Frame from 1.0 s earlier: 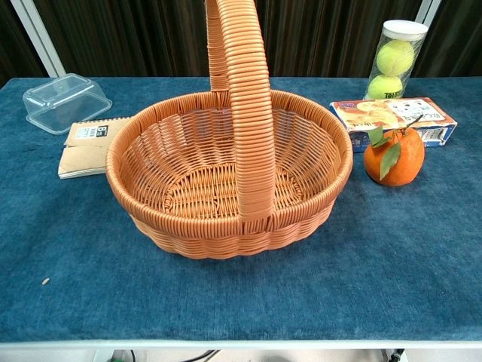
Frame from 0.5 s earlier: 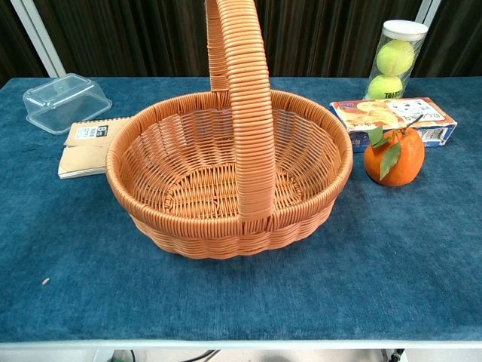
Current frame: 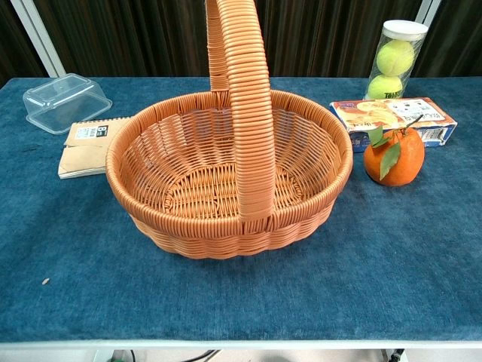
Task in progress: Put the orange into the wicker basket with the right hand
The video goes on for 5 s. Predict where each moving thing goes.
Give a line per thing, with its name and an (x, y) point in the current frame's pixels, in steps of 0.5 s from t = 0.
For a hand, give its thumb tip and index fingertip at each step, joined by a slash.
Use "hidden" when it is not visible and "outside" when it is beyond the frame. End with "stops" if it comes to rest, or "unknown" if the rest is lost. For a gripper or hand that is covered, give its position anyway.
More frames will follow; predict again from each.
orange with green leaves: (394, 157) (394, 157) (394, 157) (393, 156) (394, 151) (410, 118) (376, 75) (281, 109) (231, 151) (222, 178) (222, 181)
right robot hand: outside (479, 154)/(480, 81) (423, 170)/(421, 97) (402, 176)/(397, 114) (396, 170)/(386, 123) (413, 135)/(404, 90) (383, 97)/(367, 37) (288, 128)/(264, 71) (234, 166)/(214, 116) (232, 177)/(202, 116) (311, 130)/(276, 49)

